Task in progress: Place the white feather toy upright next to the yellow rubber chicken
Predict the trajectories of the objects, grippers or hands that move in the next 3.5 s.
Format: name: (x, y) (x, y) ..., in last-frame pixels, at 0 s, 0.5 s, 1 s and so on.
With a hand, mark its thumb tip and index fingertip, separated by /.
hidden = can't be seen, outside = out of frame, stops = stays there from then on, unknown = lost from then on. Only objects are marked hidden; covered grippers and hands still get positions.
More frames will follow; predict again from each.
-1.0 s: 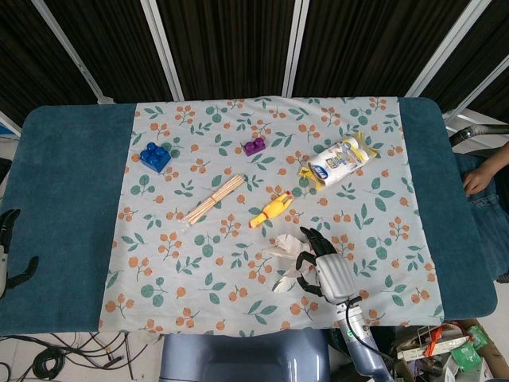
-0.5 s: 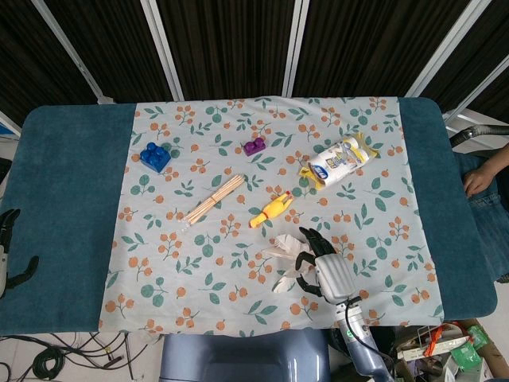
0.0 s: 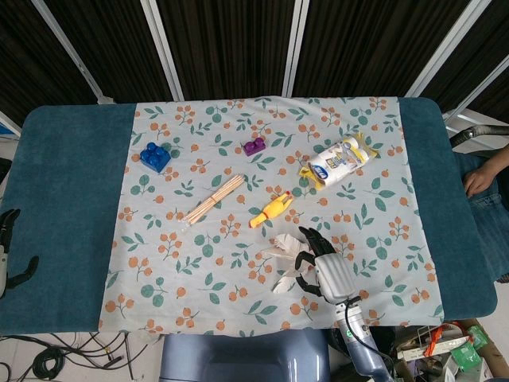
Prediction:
white feather toy with red base: (295, 263) (293, 255) (284, 243) (275, 234) (278, 231) (285, 231) (289, 231) (290, 232)
right robot hand: (298, 277)/(297, 269) (293, 267)/(293, 259) (289, 248)/(291, 242) (286, 234)/(287, 229) (291, 231)/(293, 225) (299, 235)/(297, 207) (309, 239)/(311, 195) (366, 248)/(373, 198)

